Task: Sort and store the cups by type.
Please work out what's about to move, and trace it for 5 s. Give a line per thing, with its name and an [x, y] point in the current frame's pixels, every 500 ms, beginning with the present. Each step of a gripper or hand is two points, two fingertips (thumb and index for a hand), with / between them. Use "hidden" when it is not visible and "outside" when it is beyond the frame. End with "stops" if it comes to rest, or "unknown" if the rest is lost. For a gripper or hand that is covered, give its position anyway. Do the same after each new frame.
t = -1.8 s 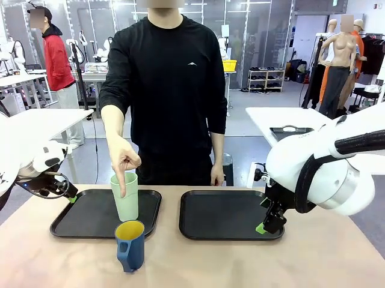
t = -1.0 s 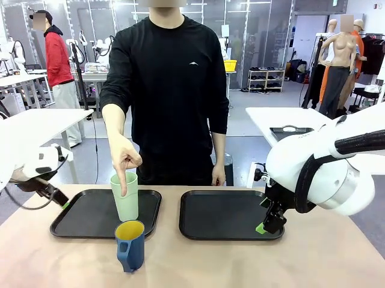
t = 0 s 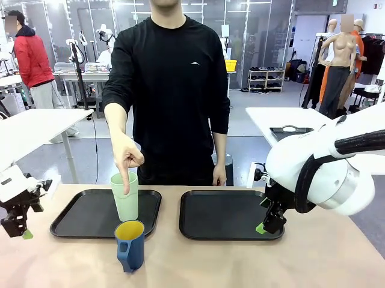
robot's left gripper: [29, 236]/[40, 211] [28, 236]/[40, 211] [24, 253]/[41, 228] [49, 254]/[64, 229] [78, 258]/[90, 230] [82, 269]/[97, 241] [83, 269]/[98, 241] [95, 261]/[107, 236] [107, 254]/[118, 231] [114, 249]/[125, 227] [114, 249]/[125, 227]

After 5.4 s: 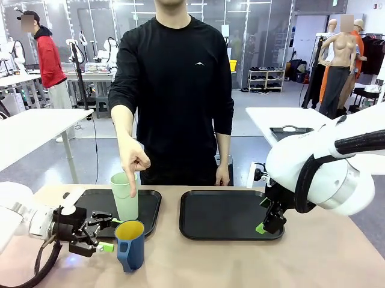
blue mug with yellow interior: [130, 245] [130, 245] [130, 245] [131, 244] [132, 244] [133, 243] [135, 242] [141, 245] [148, 241] [149, 241] [168, 244]
hand on the left: [143, 169]/[133, 197] [143, 169]/[133, 197] [143, 169]/[133, 197] [143, 168]/[133, 197] [143, 167]/[133, 196] [146, 165]/[137, 188] [153, 160]/[147, 168] [141, 171]/[138, 177] [135, 173]/[133, 181] stops
hand on the right: [217, 185]/[222, 187] [217, 185]/[222, 187] [217, 185]/[222, 187] [217, 185]/[222, 187] [217, 185]/[222, 187] [217, 185]/[222, 187] [217, 185]/[221, 187] [213, 185]/[218, 188] [208, 186]/[213, 188] [206, 186]/[212, 188] [213, 186]/[218, 188]
robot's left gripper: [114, 249]/[125, 227] [114, 249]/[125, 227] [118, 251]/[129, 229] [126, 251]/[136, 230] [133, 253]/[143, 231] [142, 247]/[149, 233] [146, 242]/[148, 238] [145, 253]/[154, 234] [158, 247]/[164, 228] [157, 248]/[163, 229] [174, 251]/[180, 233]

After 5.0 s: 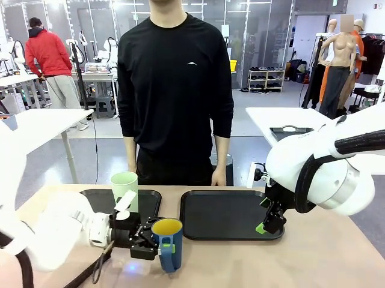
blue mug with yellow interior: [168, 244] [194, 224] [213, 207] [225, 196] [226, 197] [223, 194] [225, 195] [223, 199] stops
robot's left gripper: [174, 251]/[180, 233] [202, 229]/[204, 213] [225, 214]/[223, 197] [239, 202]/[233, 187] [239, 201]/[233, 186] [236, 197]/[230, 184] [237, 196]/[230, 184] [235, 200]/[228, 188] [234, 200]/[227, 189] [232, 202]/[223, 189] [228, 205]/[219, 191]

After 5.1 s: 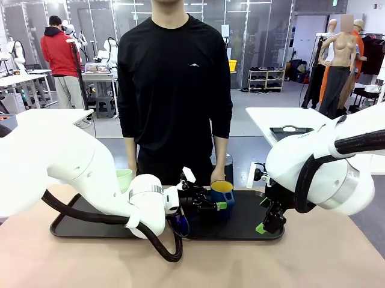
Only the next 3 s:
robot's left gripper: [227, 205]/[218, 192] [221, 208]/[212, 195] [218, 210]/[208, 197] [217, 213]/[207, 199] [207, 211]/[196, 198] [195, 220]/[185, 206] [186, 218]/[175, 204]

